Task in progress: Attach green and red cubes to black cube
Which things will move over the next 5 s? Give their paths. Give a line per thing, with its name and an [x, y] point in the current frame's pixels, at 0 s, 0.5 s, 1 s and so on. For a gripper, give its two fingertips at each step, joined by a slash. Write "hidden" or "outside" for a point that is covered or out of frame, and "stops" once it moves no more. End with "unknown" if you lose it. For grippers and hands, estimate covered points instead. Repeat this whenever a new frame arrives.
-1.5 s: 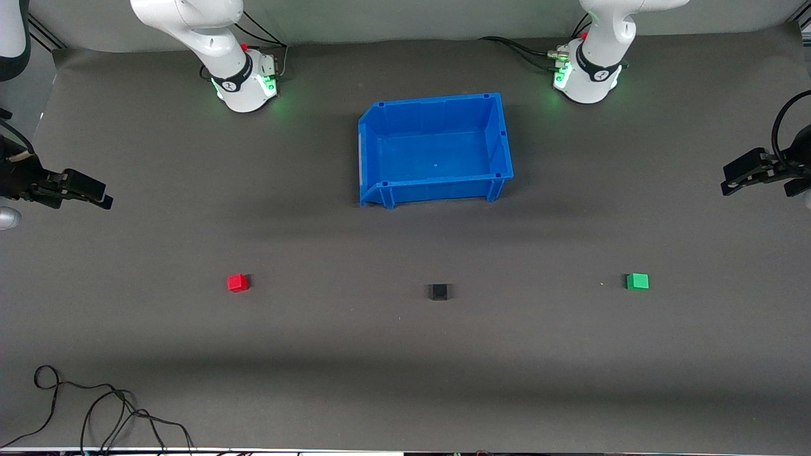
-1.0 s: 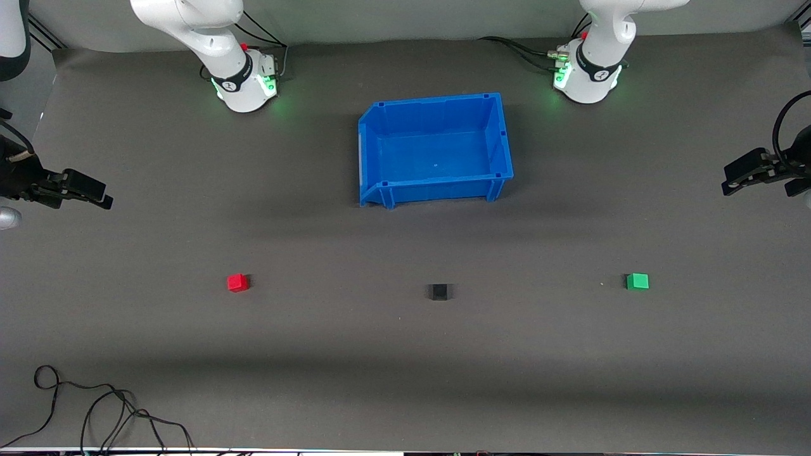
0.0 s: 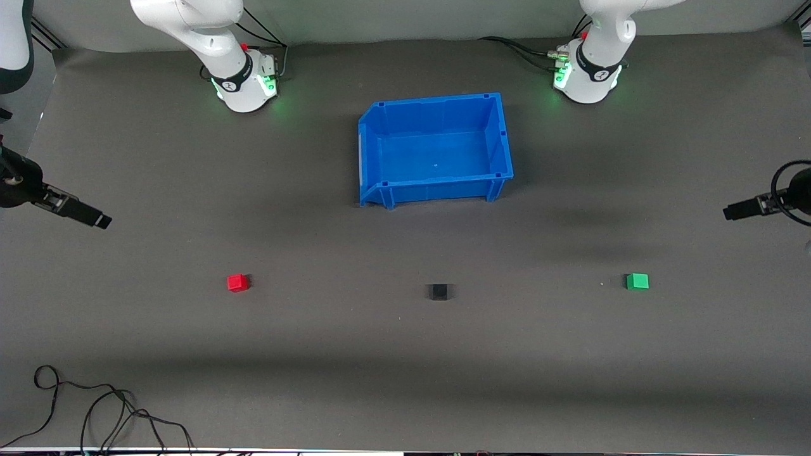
red cube: [237, 282] [237, 282] [237, 282] [237, 282] [237, 282] [237, 282] [237, 282] [237, 282] [236, 283] [244, 294] [299, 307]
green cube: [637, 281] [637, 281] [637, 281] [637, 281] [637, 281] [637, 281] [637, 281] [637, 279] [639, 277] [627, 277] [575, 287]
robot's left gripper: [727, 214]/[773, 203] [713, 242]/[749, 218] [691, 283]/[707, 248] [680, 312]/[677, 273] [659, 307]/[655, 271] [646, 300]/[642, 266] [643, 294]/[640, 262] [639, 286]/[638, 270] [640, 287]/[638, 273] [632, 286]/[631, 271] [577, 297]/[575, 282]
robot's right gripper: [69, 206]/[107, 223] [105, 203]/[115, 242] [141, 212]/[136, 258] [179, 248]/[177, 290] [207, 274]/[207, 309] [224, 271]/[225, 303] [229, 268]/[229, 300] [235, 270]/[236, 297] [238, 277]/[238, 290] [243, 289]/[242, 303] [302, 299]/[301, 315]

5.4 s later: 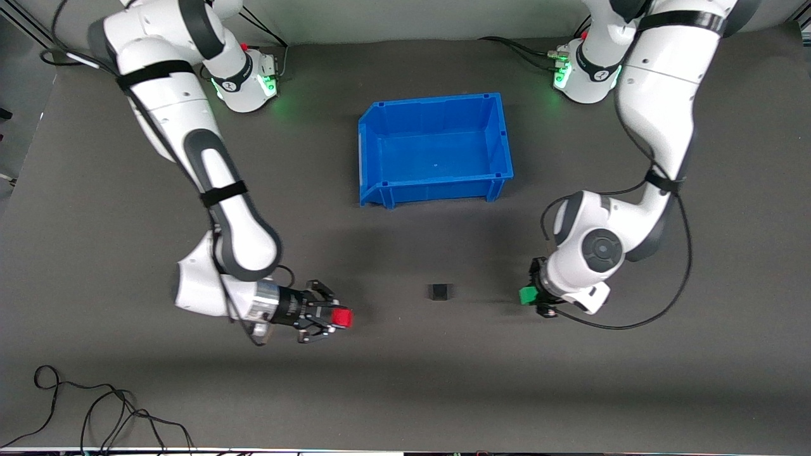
red cube: [341, 317] [372, 310] [404, 303] [411, 298] [418, 294] [424, 289] stops
green cube: [528, 295] [495, 292] [462, 289] [458, 290] [455, 291] stops
robot's left gripper: [532, 303]/[529, 289] [476, 298]/[475, 284] [465, 297]/[463, 283] [464, 302]/[462, 288] [459, 302]/[457, 288] [457, 301]/[455, 287] [457, 301]/[455, 287] [456, 306]/[453, 282] [458, 314]/[454, 280] [486, 303]/[485, 266] [561, 292]/[572, 252]
robot's right gripper: [344, 311]/[342, 327] [386, 310]/[383, 325] [408, 299]/[405, 314] [422, 287]/[420, 301] [427, 283]/[426, 297] [426, 284]/[425, 298] [426, 285]/[425, 299] [427, 285]/[425, 299] [427, 285]/[425, 299] [427, 277]/[424, 309] [403, 281]/[402, 319]

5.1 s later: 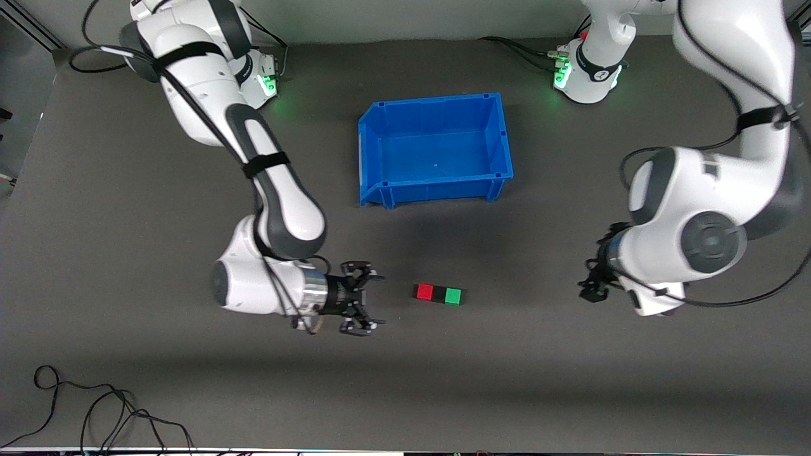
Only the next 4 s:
robot's left gripper: [584, 284]/[602, 246] [642, 242]/[683, 221] [684, 200]/[735, 194] [710, 189]/[768, 190] [727, 183]/[789, 187] [722, 189]/[783, 192] stops
robot's right gripper: [380, 281]/[380, 321] [287, 269]/[298, 308] [173, 246]/[194, 279] [79, 214]/[112, 237] [35, 196]/[77, 206] [41, 196]/[88, 199] stops

